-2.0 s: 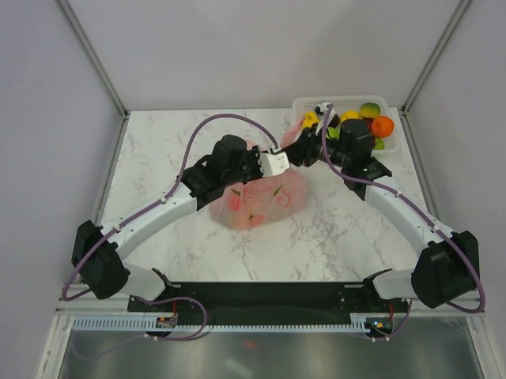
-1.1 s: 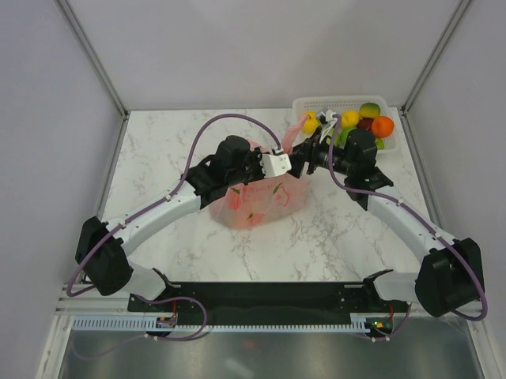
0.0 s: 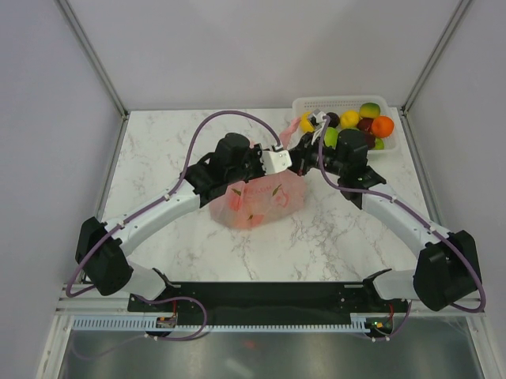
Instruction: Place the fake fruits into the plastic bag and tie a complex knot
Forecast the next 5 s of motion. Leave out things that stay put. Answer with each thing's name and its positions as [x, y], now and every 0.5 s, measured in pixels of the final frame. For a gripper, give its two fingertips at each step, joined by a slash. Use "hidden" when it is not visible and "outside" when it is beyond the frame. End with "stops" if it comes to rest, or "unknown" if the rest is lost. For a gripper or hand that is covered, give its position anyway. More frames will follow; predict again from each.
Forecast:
robot's left gripper: [264, 160]/[264, 160] [262, 152]/[262, 152] [250, 138]/[261, 154] [245, 119]/[272, 139] [274, 108]/[293, 122] [287, 116]/[303, 127] [287, 123]/[287, 123] [251, 154]/[251, 154] [220, 157]/[244, 162] [254, 112]/[282, 127] [270, 125]/[286, 141]

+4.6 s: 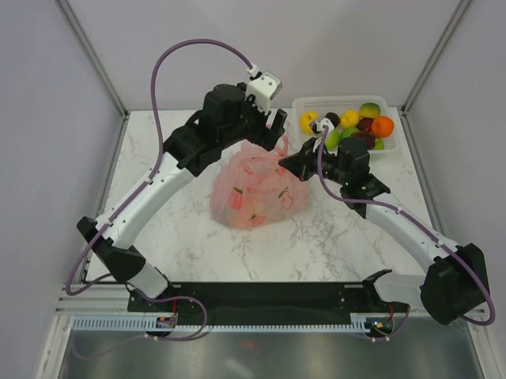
pink plastic bag: [259, 186] [259, 186] [259, 187] [258, 190] [260, 191] [260, 189] [263, 186] [272, 180] [273, 178] [270, 185] [272, 189]
robot's left gripper: [260, 113]/[284, 130] [275, 132]/[280, 138] [263, 142]/[263, 142] [254, 170]/[254, 170] [264, 179]/[264, 179] [267, 178]/[267, 178] [268, 159]/[268, 159] [285, 144]/[285, 144] [280, 137]/[280, 137] [284, 140]/[284, 140] [293, 163]/[293, 163]
robot's right gripper: [281, 161]/[281, 161] [281, 162]/[281, 162] [278, 160]/[278, 160] [272, 166]/[272, 166] [277, 166]/[277, 166] [278, 163]/[278, 163] [273, 166]/[273, 166] [278, 167]/[278, 167] [268, 162]/[268, 162] [258, 156]/[258, 156] [268, 164]/[268, 164]

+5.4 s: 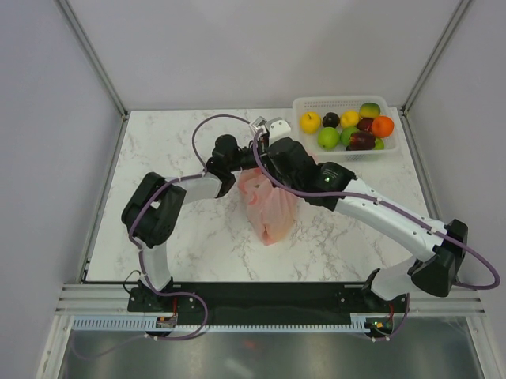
robot's left gripper: [298, 166]/[298, 166] [300, 166]/[300, 166] [308, 168]/[308, 168] stops
robot's right gripper: [273, 167]/[273, 167] [281, 169]/[281, 169] [280, 171]/[280, 171] [282, 170]/[283, 170] [282, 168]/[288, 167] [280, 168]/[291, 165] [279, 169]/[294, 165] [279, 167]/[297, 163] [281, 162]/[300, 158] [314, 145]/[318, 145] [307, 153]/[308, 153]

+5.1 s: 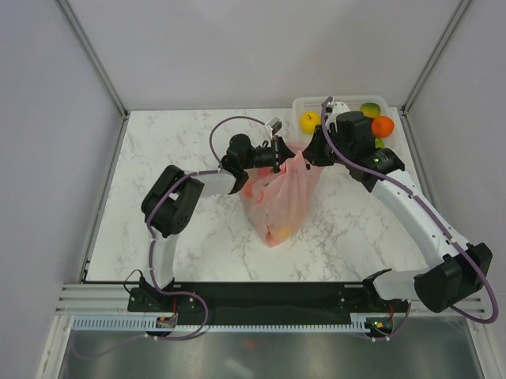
pink plastic bag: [281, 193] [282, 191] [283, 191] [283, 191] [284, 191] [285, 190] [286, 189] [287, 189] stops
robot's left gripper: [310, 167]/[310, 167] [314, 167]/[314, 167] [315, 167]/[315, 167] [316, 168]/[316, 168] [318, 168]/[318, 168] [319, 169]/[319, 169] [321, 169]/[321, 169] [322, 170]/[322, 170] stops
robot's right gripper: [304, 154]/[305, 153] [300, 151]/[304, 151] [319, 150]/[323, 150] [315, 161]/[318, 161] [308, 157]/[311, 157] [307, 156]/[312, 156] [306, 156]/[312, 155] [305, 156]/[313, 155] [305, 154]/[316, 153] [305, 152]/[312, 152] [305, 152]/[317, 151]

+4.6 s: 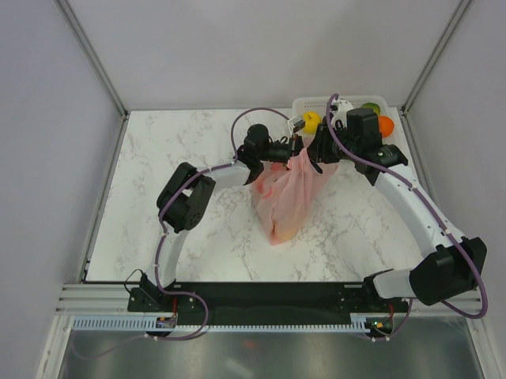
robot's left gripper: [323, 173]/[323, 173] [324, 173]/[324, 173] [328, 166]/[328, 166] [328, 165]/[328, 165] [329, 163]/[329, 163] [331, 164]/[331, 164] [331, 163]/[331, 163] [330, 163]/[330, 161] [324, 166]/[325, 162] [313, 167]/[314, 161] [305, 166]/[306, 160]
robot's right gripper: [305, 153]/[312, 152] [307, 153]/[319, 152] [319, 157]/[325, 157] [318, 167]/[326, 167] [314, 171]/[325, 170] [313, 170]/[323, 170] [320, 168]/[320, 168] [324, 166]/[324, 166] [330, 164]/[330, 164] stops

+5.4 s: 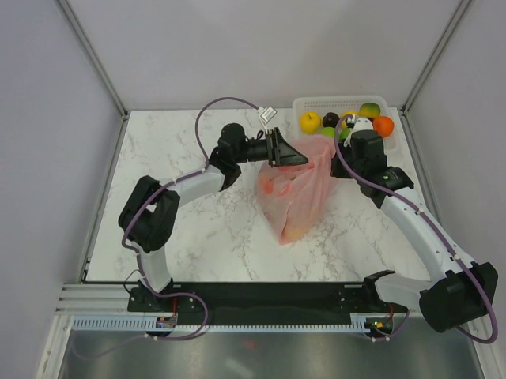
robot's left gripper: [306, 161]/[308, 160] [303, 162]/[310, 164] [309, 163]/[318, 167] [312, 160]/[317, 163] [315, 159]/[315, 159] [311, 158]/[311, 158] [294, 154]/[294, 154] [299, 157]/[308, 161] [310, 159]/[317, 162] [311, 158]/[316, 161] [317, 159]/[324, 162]
robot's right gripper: [331, 163]/[331, 163] [331, 164]/[331, 164] [331, 164]/[331, 164] [330, 164]/[330, 164] [330, 164]/[330, 164] [331, 164]/[331, 164] [341, 162]/[341, 162] [340, 162]/[340, 162] stops

